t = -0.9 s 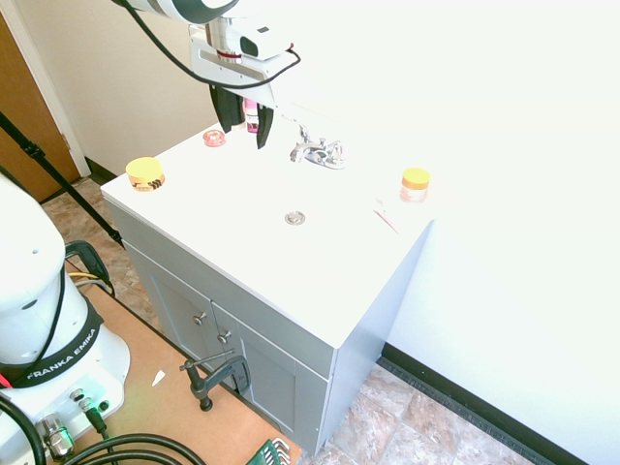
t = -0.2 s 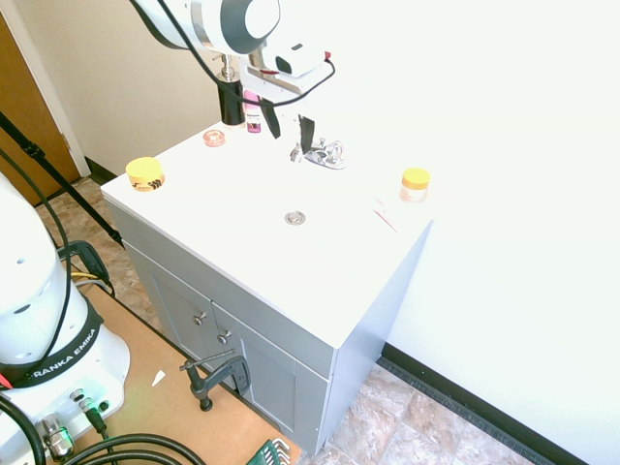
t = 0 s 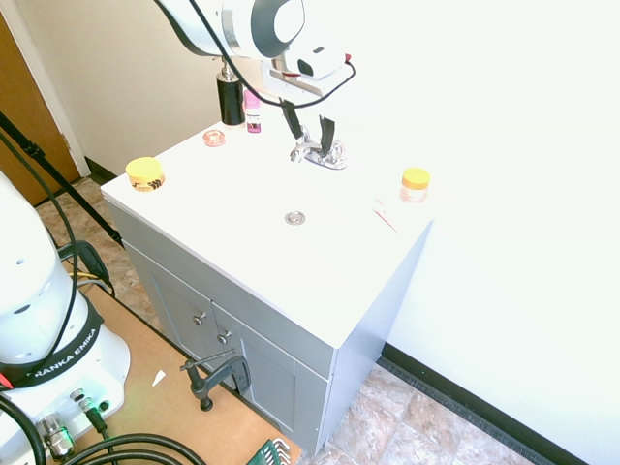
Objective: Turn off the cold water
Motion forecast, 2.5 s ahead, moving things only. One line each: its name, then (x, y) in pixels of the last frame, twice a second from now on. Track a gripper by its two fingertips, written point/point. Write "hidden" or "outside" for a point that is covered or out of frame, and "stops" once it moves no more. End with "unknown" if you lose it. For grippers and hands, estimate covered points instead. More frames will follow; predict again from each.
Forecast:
gripper: (328, 140)/(303, 124) (350, 150)/(325, 136) (360, 152)/(336, 138) (373, 151)/(349, 138) (379, 149)/(355, 136) (341, 126)/(316, 112)

